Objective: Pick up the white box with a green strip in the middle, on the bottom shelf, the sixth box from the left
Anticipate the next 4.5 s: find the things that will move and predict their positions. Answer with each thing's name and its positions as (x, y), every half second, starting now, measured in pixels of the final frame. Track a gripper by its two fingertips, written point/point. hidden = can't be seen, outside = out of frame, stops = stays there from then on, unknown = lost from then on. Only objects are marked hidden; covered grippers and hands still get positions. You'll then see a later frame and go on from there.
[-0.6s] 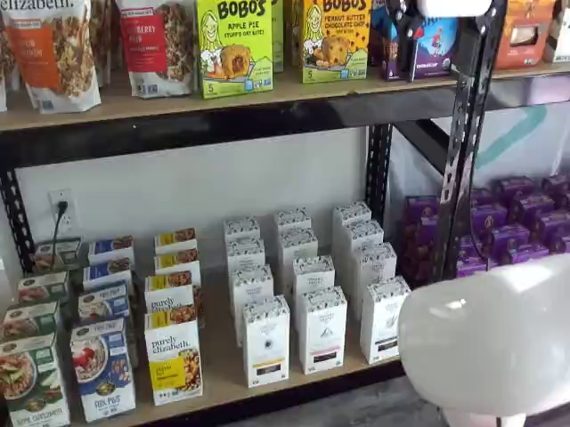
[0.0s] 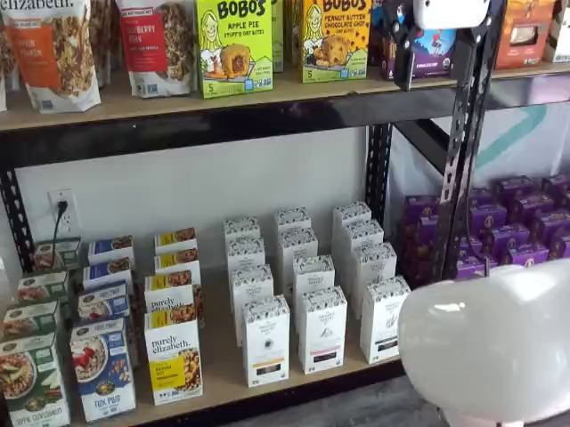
black two-finger gripper: (406, 91)/(468, 88) (391, 133)/(451, 129) (375, 174)/(434, 170) (374, 218)/(427, 210) (373, 261)/(421, 251) (372, 287)/(419, 276) (371, 308)/(419, 297) (376, 321)/(423, 309) (371, 321)/(417, 309) (368, 318)/(412, 306)

